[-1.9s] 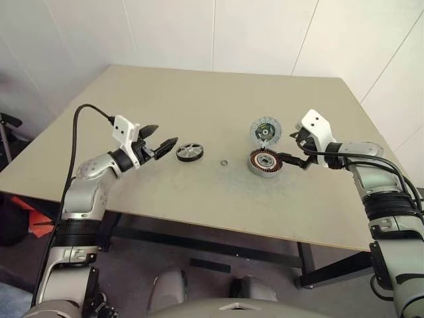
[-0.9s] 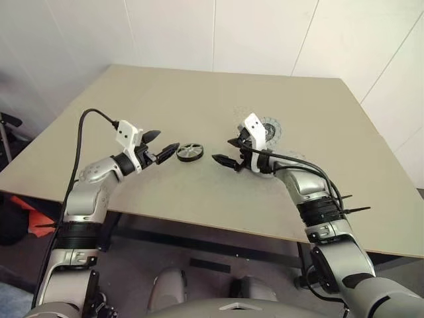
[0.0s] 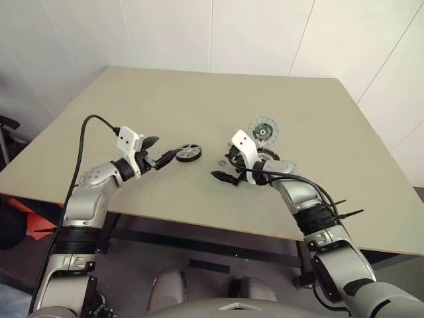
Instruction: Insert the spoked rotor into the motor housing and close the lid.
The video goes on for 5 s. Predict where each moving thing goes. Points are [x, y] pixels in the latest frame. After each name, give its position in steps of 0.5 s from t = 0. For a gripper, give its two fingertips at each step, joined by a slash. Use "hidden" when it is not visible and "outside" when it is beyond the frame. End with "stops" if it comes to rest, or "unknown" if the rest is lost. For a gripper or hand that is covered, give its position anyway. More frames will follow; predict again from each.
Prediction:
small metal ring: [223, 163] [223, 163] [223, 163] [222, 163] [219, 162] [217, 162] [216, 162] [216, 162] [216, 162] [227, 150] [268, 142]
right gripper: [225, 155]/[211, 172] [221, 158]/[209, 174] [222, 157]/[213, 170] [222, 159]/[216, 168] [220, 161]/[217, 165] [218, 162]/[216, 165] [219, 159]/[214, 167] [218, 159]/[214, 165] [215, 160]/[213, 162] [226, 148]/[224, 150] [268, 140]/[266, 143]

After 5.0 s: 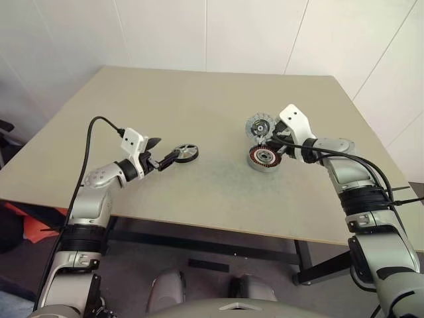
small metal ring: [268, 142] [261, 154] [261, 156] [265, 151] [269, 146] [259, 168] [265, 187] [268, 191] stops
right gripper: [268, 140]/[266, 143] [261, 152]/[259, 155] [261, 154]/[259, 157] [265, 149]/[263, 152] [269, 144]/[267, 147] [258, 166]/[257, 169] [265, 184]/[263, 188] [271, 159]/[266, 170] [268, 145]/[265, 162] [267, 149]/[266, 171] [270, 153]/[269, 178]

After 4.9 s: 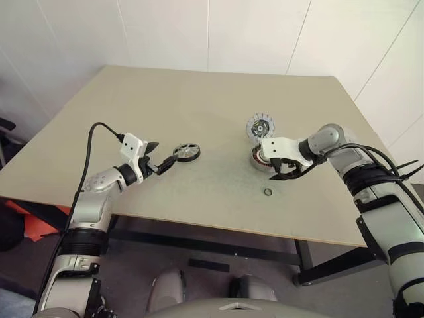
motor housing with copper coils: [264, 158] [264, 158] [264, 158] [254, 159] [243, 159] [242, 164] stops
round grey motor lid: [260, 128] [260, 128] [260, 128] [249, 128] [237, 128] [236, 133] stops
left gripper: [159, 143]/[178, 156] [159, 143]/[178, 156] [159, 143]/[178, 156] [159, 143]/[177, 156] [158, 143]/[177, 156] [158, 143]/[177, 156] [158, 147]/[177, 159] [167, 148]/[184, 161] [172, 146]/[189, 159] stops
right gripper: [270, 152]/[269, 179] [271, 153]/[270, 176] [268, 161]/[268, 174] [257, 161]/[256, 175] [245, 162]/[244, 175] [243, 160]/[240, 181] [256, 146]/[249, 170] [276, 168]/[265, 191] [278, 180]/[267, 202] [273, 186]/[265, 202] [269, 189]/[265, 196]

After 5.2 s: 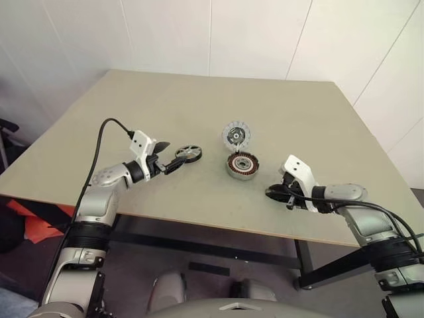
small metal ring: [268, 192] [257, 181] [246, 170] [239, 163] stops
right gripper: [268, 189]/[266, 194] [257, 178]/[255, 183] [246, 167]/[244, 172] [239, 161]/[237, 165] [240, 160]/[238, 163] [241, 160]/[239, 163] [243, 156]/[237, 165] [249, 147]/[238, 166] [254, 147]/[247, 158] [253, 160]/[251, 162] [244, 164]/[243, 166]

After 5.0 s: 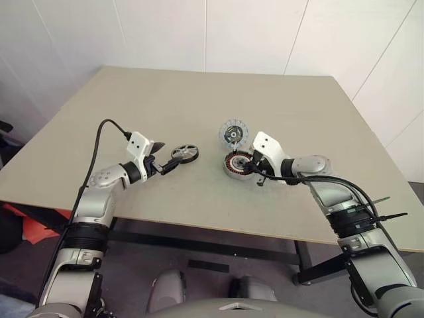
right gripper: [244, 164]/[243, 166] [245, 160]/[244, 162] [239, 162]/[238, 164] [241, 159]/[239, 161] [241, 157]/[239, 159] [239, 160]/[238, 162] [238, 160]/[237, 162] [243, 155]/[241, 157] [243, 156]/[242, 158] [244, 151]/[242, 153] [245, 158]/[244, 160]

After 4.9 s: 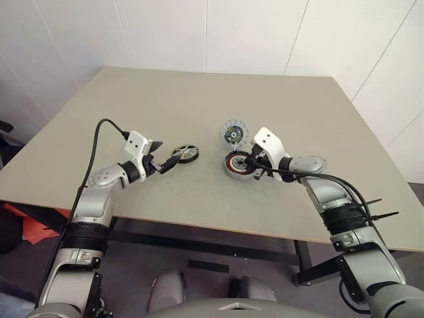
right gripper: [246, 159]/[244, 161] [242, 156]/[241, 158] [244, 162]/[242, 164] [241, 161]/[240, 163] [243, 149]/[241, 151] [244, 147]/[243, 149] [245, 142]/[244, 144] [245, 145]/[244, 147] [246, 148]/[244, 150] [243, 153]/[242, 155] [244, 152]/[242, 154]

